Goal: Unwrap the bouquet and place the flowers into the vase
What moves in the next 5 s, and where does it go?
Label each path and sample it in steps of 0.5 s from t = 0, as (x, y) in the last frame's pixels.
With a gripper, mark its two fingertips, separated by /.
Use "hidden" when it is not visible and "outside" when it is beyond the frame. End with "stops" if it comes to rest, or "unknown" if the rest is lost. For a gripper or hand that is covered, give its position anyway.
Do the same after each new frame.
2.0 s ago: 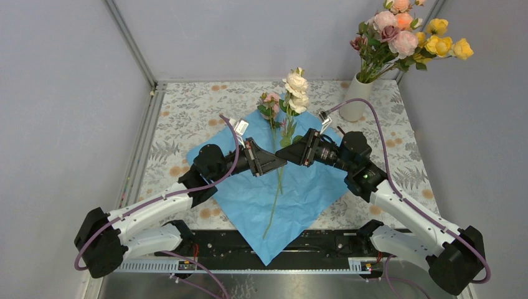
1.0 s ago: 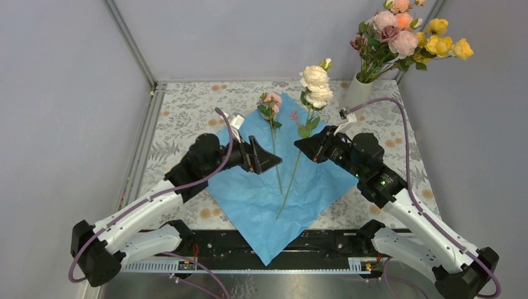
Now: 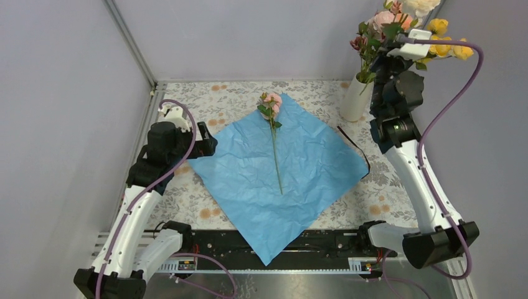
cream rose stem: (401, 40) (392, 29) (386, 33) (381, 44) (374, 51) (367, 62) (362, 69) stops
robot's left gripper: (192, 143)/(216, 141) (188, 143)/(212, 139) (187, 144)/(211, 140) (188, 144)/(211, 140) (189, 144)/(213, 140) (190, 144)/(213, 140) (191, 145)/(214, 142) (193, 145)/(215, 141) (202, 148)/(224, 145) (216, 152)/(237, 148) (255, 149)/(275, 147)
robot's right gripper: (390, 37)/(392, 37) (390, 20)/(392, 20) (388, 33)/(390, 33) (378, 49)/(379, 49) (370, 59)/(375, 60) (364, 70)/(377, 73) (360, 76)/(380, 81) (355, 89)/(375, 94) (319, 121)/(334, 123) (293, 139)/(308, 141) (310, 146)/(325, 148)

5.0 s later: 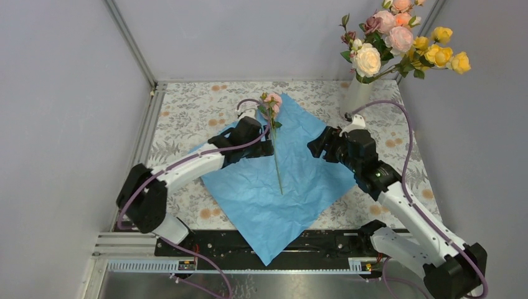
pink rose stem: (273, 134) (273, 134) (273, 134) (275, 134) (272, 130) (275, 127) (284, 131) (298, 138) (302, 137) (310, 136) (347, 125)
robot's left gripper: (252, 151)/(273, 149) (268, 148)/(281, 148) (272, 151)/(279, 151) (275, 151)/(276, 151) (274, 149)/(274, 149) (269, 145)/(270, 145) (280, 162)/(280, 162) (290, 173)/(290, 173) (293, 172)/(293, 172) (286, 167)/(295, 172) (243, 151)/(261, 153)
robot's right gripper: (308, 144)/(324, 146) (317, 149)/(332, 151) (316, 151)/(331, 154) (317, 152)/(331, 155) (317, 154)/(333, 158) (300, 157)/(310, 158) (286, 158)/(289, 157) (285, 153)/(287, 153) (287, 152)/(287, 152) (293, 155)/(293, 155) (324, 147)/(324, 147)

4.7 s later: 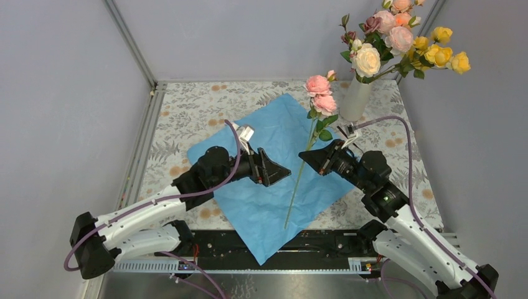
pink rose stem: (313, 136) (362, 120) (407, 101) (408, 76) (409, 51) (408, 36) (404, 39) (403, 43) (402, 46) (400, 43) (397, 44)
robot's left gripper: (277, 164)/(290, 170) (221, 143)/(241, 142) (196, 142)/(220, 140) (188, 146)/(213, 143) (184, 146)/(209, 142) stops
robot's right gripper: (300, 152)/(300, 152) (341, 143)/(341, 143) (385, 117)/(385, 117) (397, 60)/(397, 60) (415, 36)/(415, 36) (403, 31)/(403, 31) (395, 42)/(395, 42) (393, 45)/(394, 45) (390, 51)/(390, 51) stops

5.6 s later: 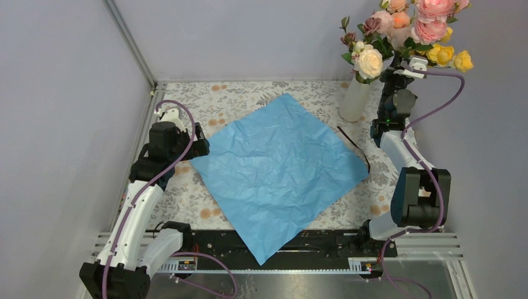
pink rose stem: (412, 50) (405, 43) (401, 40) (400, 43) (396, 51) (390, 56) (383, 56) (376, 55) (374, 61) stops
robot's right gripper: (398, 53)/(399, 53) (393, 44)/(393, 44) (395, 45)/(396, 45) (390, 53)/(391, 53) (387, 61)/(387, 61) (380, 73)/(380, 73) (374, 70)/(375, 70) (366, 70)/(370, 70) (364, 70)/(376, 70) (357, 77)/(376, 78) (357, 88)/(383, 92)

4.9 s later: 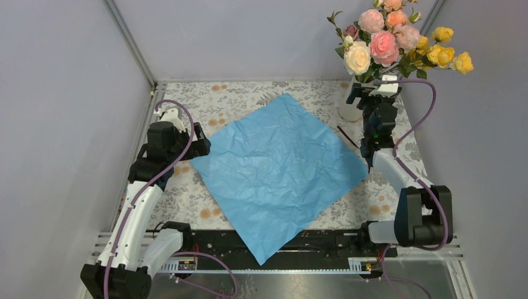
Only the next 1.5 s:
robot's left gripper: (185, 147)/(209, 142) (181, 148)/(206, 142) (168, 144)/(193, 136) (163, 145)/(188, 136)
robot's right gripper: (355, 83)/(380, 85) (355, 108)/(380, 112) (359, 128)/(384, 134) (358, 135)/(383, 139)

